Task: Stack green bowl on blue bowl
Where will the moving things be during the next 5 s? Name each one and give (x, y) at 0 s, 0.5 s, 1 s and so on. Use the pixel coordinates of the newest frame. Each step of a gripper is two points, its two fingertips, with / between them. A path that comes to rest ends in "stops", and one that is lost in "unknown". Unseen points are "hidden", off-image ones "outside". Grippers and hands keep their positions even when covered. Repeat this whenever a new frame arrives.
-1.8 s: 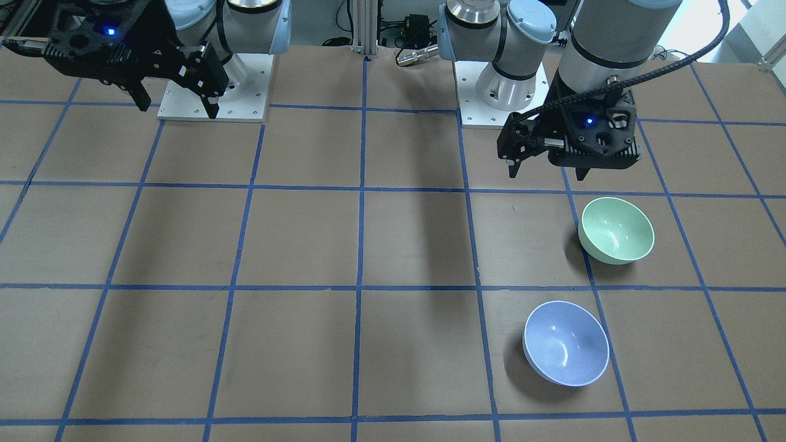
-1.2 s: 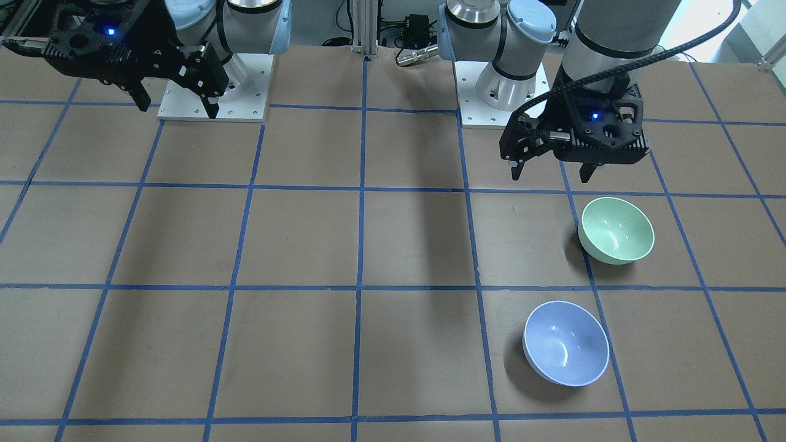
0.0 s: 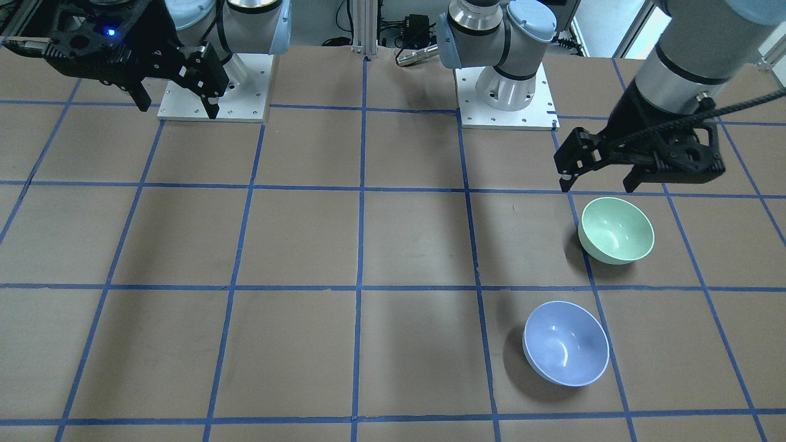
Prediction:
robot's left gripper: (623, 189)/(565, 189) (670, 197)/(619, 192) (697, 204)/(653, 196) (675, 227)/(635, 220) (668, 232)/(632, 225) (657, 235)/(622, 229) (646, 236)/(615, 231) (635, 237)/(618, 234) (628, 236)/(623, 236) (631, 236)/(626, 235) (649, 240)/(646, 239)

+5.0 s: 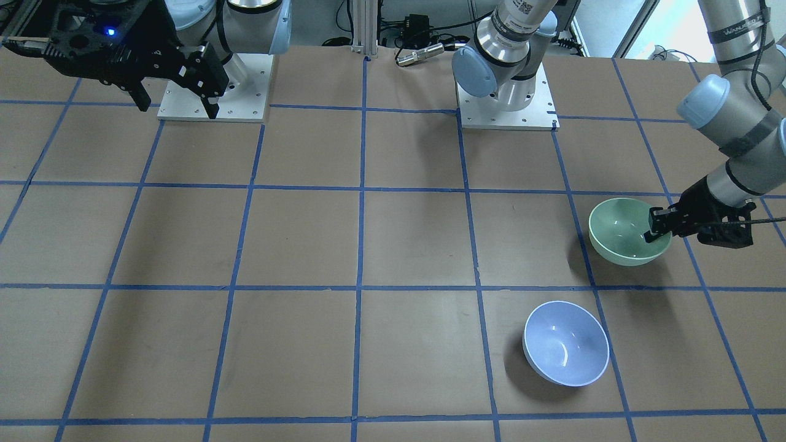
green bowl: (629, 232) (633, 243) (636, 255) (614, 283) (603, 307) (597, 328) (593, 335) (589, 338) (578, 340) (570, 341) (570, 341)
robot's left gripper: (648, 240)/(645, 239) (670, 238)/(666, 237) (653, 263)/(649, 263) (627, 287)/(623, 287) (621, 311)/(618, 311) (614, 330)/(610, 330) (611, 339)/(607, 340) (607, 339)/(603, 339) (605, 337)/(601, 338) (615, 333)/(590, 335) (629, 321)/(586, 323)

